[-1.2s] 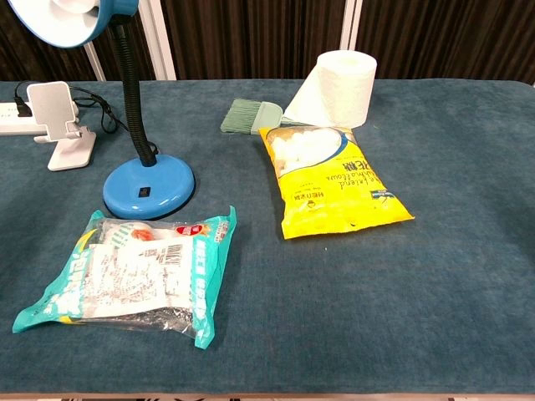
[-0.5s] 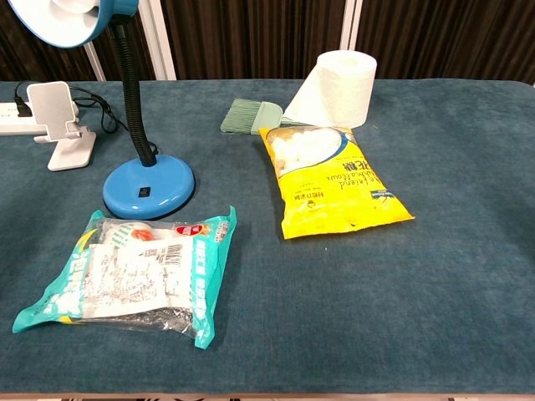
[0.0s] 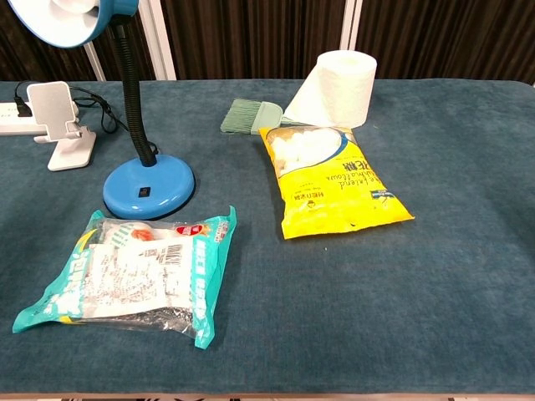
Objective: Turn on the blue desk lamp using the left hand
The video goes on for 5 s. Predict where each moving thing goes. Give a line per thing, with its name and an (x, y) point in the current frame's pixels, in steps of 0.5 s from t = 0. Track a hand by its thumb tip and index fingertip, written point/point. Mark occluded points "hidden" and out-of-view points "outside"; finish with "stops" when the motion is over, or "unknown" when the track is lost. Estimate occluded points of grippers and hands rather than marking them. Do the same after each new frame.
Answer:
left robot hand: outside outside (51, 193)/(94, 155) (90, 200)/(130, 163) (99, 206)/(136, 168) (100, 220)/(140, 183) (104, 226)/(148, 194) (103, 229)/(148, 195) (99, 216)/(142, 169) (96, 189)/(134, 130) outside

